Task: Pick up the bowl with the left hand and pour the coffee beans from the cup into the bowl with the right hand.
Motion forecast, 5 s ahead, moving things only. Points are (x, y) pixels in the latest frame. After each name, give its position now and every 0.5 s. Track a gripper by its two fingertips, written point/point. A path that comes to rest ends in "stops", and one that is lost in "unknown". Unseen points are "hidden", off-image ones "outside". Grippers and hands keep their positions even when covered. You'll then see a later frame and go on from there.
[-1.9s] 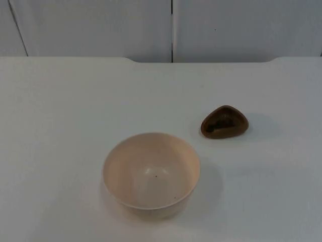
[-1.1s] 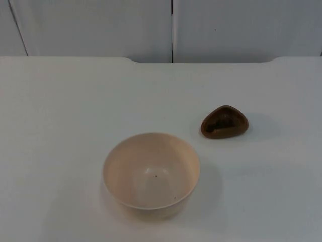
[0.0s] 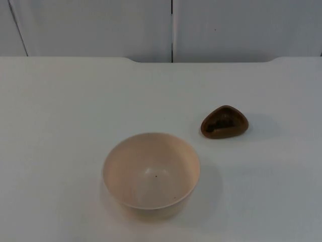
robot's left gripper: outside outside outside outside outside outside outside/(21, 48) (34, 110)/(88, 103) (45, 121)/(97, 112) (51, 139)/(103, 129) (56, 145)/(106, 134)

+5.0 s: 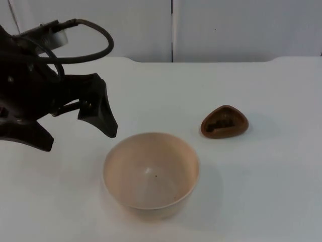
pink bowl: (151, 174) (151, 174) (151, 174) (151, 174) (151, 174) (149, 172) (139, 165) (131, 140) (126, 150) (121, 159) (118, 165)
robot's left gripper: (56, 145)/(106, 134) (67, 156)/(116, 147) (74, 175)/(121, 169) (75, 176)/(120, 166) (75, 180)/(119, 170) (88, 177)/(112, 170) (102, 173)/(103, 173) (93, 144)/(93, 144) (69, 141)/(70, 141) (61, 150)/(62, 150) (76, 154)/(76, 154)

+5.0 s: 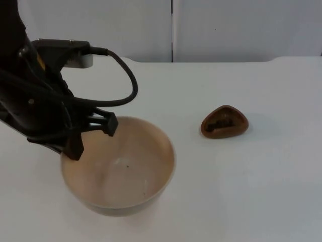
pink bowl: (118, 165) (118, 168) (119, 169) (121, 166) (123, 163) (124, 163) (124, 162) (125, 160) stops
robot's left gripper: (76, 154)/(76, 154) (75, 157)/(75, 157) (75, 158)/(76, 158) (78, 155)/(78, 155) (80, 154)/(81, 154) (81, 154)/(81, 154) (81, 153)/(81, 153) (81, 153)/(82, 153) (83, 150)/(83, 150) stops
robot's right gripper: outside outside outside outside outside outside outside (274, 30)/(319, 24) (256, 62)/(299, 56) (237, 88)/(276, 79) (233, 99)/(269, 91)

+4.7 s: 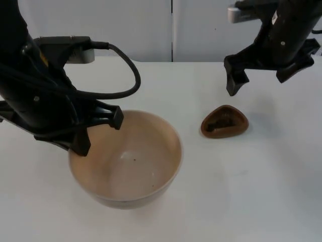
pink bowl: (126, 158) (126, 158) (126, 157) (127, 156) (127, 156) (127, 156) (127, 156) (127, 156) (128, 156) (129, 155) (135, 153)
brown triangular cup: (225, 123) (225, 123) (225, 123) (225, 123) (225, 123) (227, 122) (229, 120) (229, 117) (238, 80) (254, 37) (276, 9)
coffee beans: (221, 125) (221, 125) (221, 125) (221, 125) (221, 125) (223, 124) (224, 122) (225, 120) (233, 83) (247, 40) (267, 11)
robot's left gripper: (83, 150)/(84, 150) (84, 148)/(85, 148) (85, 148)/(85, 148) (85, 148)/(85, 148) (85, 148)/(85, 148) (85, 148)/(85, 148) (85, 148)/(85, 148) (85, 148)/(85, 148) (85, 148)/(85, 148) (86, 148)/(87, 148) (93, 149)/(93, 149)
robot's right gripper: (235, 91)/(273, 82) (230, 96)/(266, 88) (231, 115)/(264, 107) (231, 121)/(261, 113) (231, 120)/(258, 113) (235, 119)/(253, 115) (241, 118)/(247, 117) (242, 113)/(247, 111) (246, 79)/(251, 78) (270, 31)/(276, 30) (294, 1)/outside

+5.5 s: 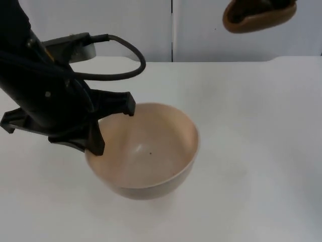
pink bowl: (142, 151) (133, 146) (137, 145) (153, 158) (157, 156) (157, 156) stops
brown triangular cup: (259, 10) (231, 16) (218, 20) (218, 22) (213, 30) (194, 37) (201, 49) (195, 57) (184, 53) (181, 44) (182, 40)
coffee beans: (250, 12) (221, 20) (207, 26) (207, 29) (202, 38) (184, 48) (190, 61) (186, 70) (176, 67) (172, 72) (170, 96)
robot's left gripper: (98, 150)/(99, 150) (70, 146)/(71, 146) (96, 145)/(96, 145) (108, 160)/(109, 160) (111, 158)/(112, 157) stops
robot's right gripper: (276, 2)/(282, 1) (237, 5)/(244, 3) (234, 6)/(240, 4) (235, 7)/(241, 4) (225, 10)/(231, 6) (204, 18)/(209, 12) (205, 18)/(210, 12) (207, 42)/(211, 35) (189, 23)/(194, 15) (187, 21)/(191, 12) (184, 19)/(187, 10)

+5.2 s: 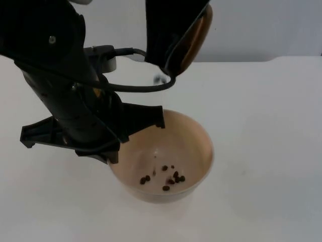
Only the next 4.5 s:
pink bowl: (159, 155) (160, 154) (160, 154) (160, 154) (160, 154) (160, 154) (160, 155) (159, 165) (145, 170) (137, 169)
brown triangular cup: (183, 38) (186, 34) (187, 32) (186, 35) (201, 48) (227, 46) (244, 39) (252, 60) (260, 104) (258, 144)
coffee beans: (170, 106) (167, 153) (165, 181) (164, 182) (164, 182) (164, 182) (164, 183) (163, 192) (150, 195) (144, 192)
robot's left gripper: (114, 158)/(114, 158) (114, 158)/(115, 158) (114, 158)/(115, 158) (114, 158)/(115, 158) (114, 158)/(115, 158) (114, 158)/(115, 158) (114, 158)/(115, 158) (114, 161)/(115, 160) (97, 174)/(98, 174) (98, 178)/(98, 178)
robot's right gripper: (184, 8)/outside (186, 3)/outside outside (185, 2)/outside (203, 23)/(207, 15) (251, 14)/(257, 8) (259, 30)/(265, 28) (267, 45)/(273, 43) (280, 96)/(286, 95) (273, 142)/(279, 141)

